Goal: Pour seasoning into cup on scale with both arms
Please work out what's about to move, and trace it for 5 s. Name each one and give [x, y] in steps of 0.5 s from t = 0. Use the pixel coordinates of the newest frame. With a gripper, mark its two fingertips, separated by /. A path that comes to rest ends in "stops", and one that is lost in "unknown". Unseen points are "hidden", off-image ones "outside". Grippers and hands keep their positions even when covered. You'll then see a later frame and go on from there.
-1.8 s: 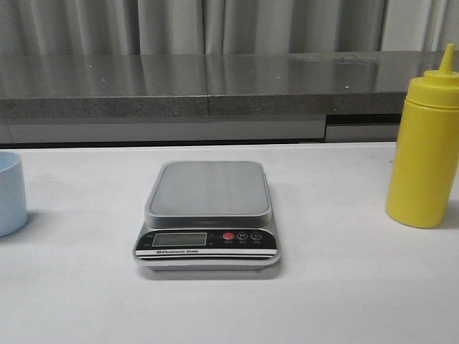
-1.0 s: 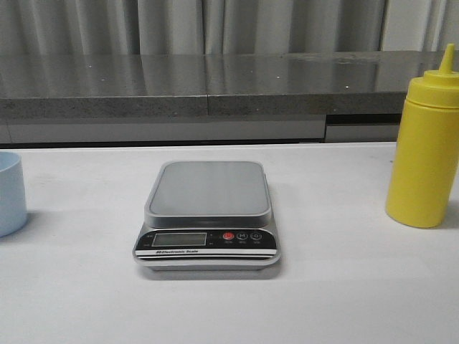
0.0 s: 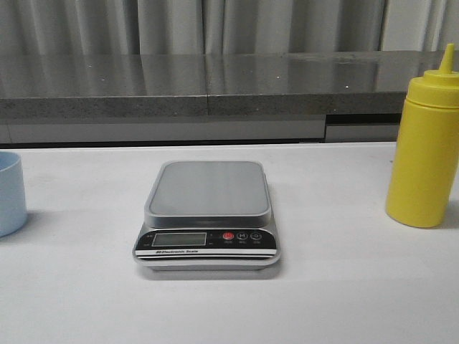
light blue cup: [4, 193] [4, 193] [4, 193] [4, 194] [2, 188] [4, 151] [105, 128] [188, 115] [198, 140] [204, 156] [204, 156]
robot's left gripper: outside outside outside outside outside outside [77, 54]/[80, 54] [185, 97]/[188, 97] [190, 131]/[199, 132] [189, 103]/[214, 106] [163, 27]/[182, 26]

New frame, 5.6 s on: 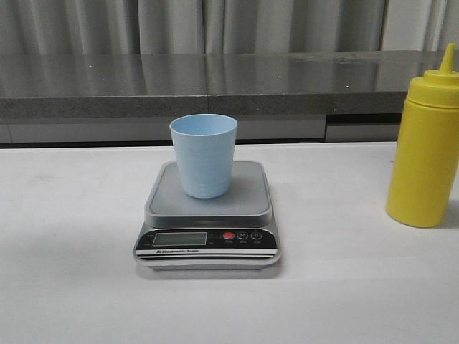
yellow squeeze bottle: [427, 148] [427, 148] [427, 148] [427, 148] [427, 148] [427, 148] [427, 148] [427, 148] [427, 142] [428, 139] [428, 131]
robot's right gripper: outside outside outside outside outside outside outside [448, 166]/outside [426, 168]/outside [414, 157]/outside [413, 156]/[452, 158]

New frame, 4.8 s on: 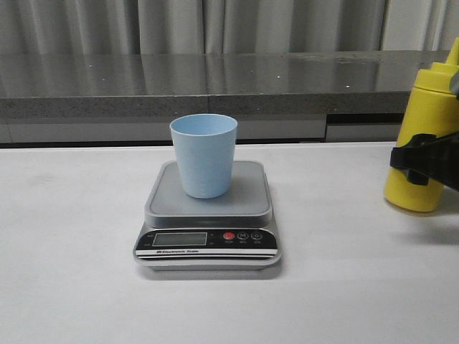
yellow squeeze bottle: [429, 137] [427, 112] [433, 77] [410, 66] [378, 60] [345, 60] [312, 64] [303, 66] [302, 81] [314, 66] [351, 19]
robot's right gripper: [418, 155]/[458, 158] [412, 135]/[451, 134] [436, 100]/outside [426, 88]/[457, 55] [409, 64]/[427, 19] [379, 99]/[383, 53] [350, 80]/[339, 34] [342, 80]/[326, 35] [336, 93]/[319, 51] [334, 97]/[331, 51] [355, 40]/[385, 7]

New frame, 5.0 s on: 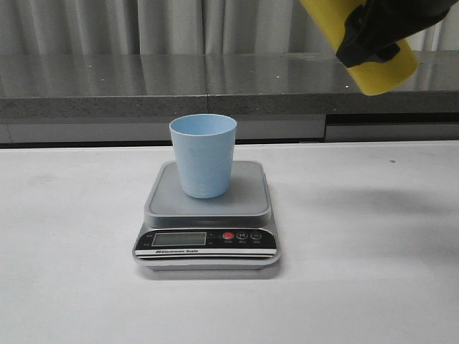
yellow squeeze bottle: [351, 19] [385, 42] [400, 80] [396, 105] [389, 126] [389, 140] [395, 142] stops
robot's right gripper: [355, 40]/[385, 7] [380, 63]/[419, 51] [401, 109]/[442, 98] [382, 142]/[421, 135] [376, 163]/[413, 155] [373, 167]/[419, 158] [391, 168]/[442, 159] outside outside outside outside

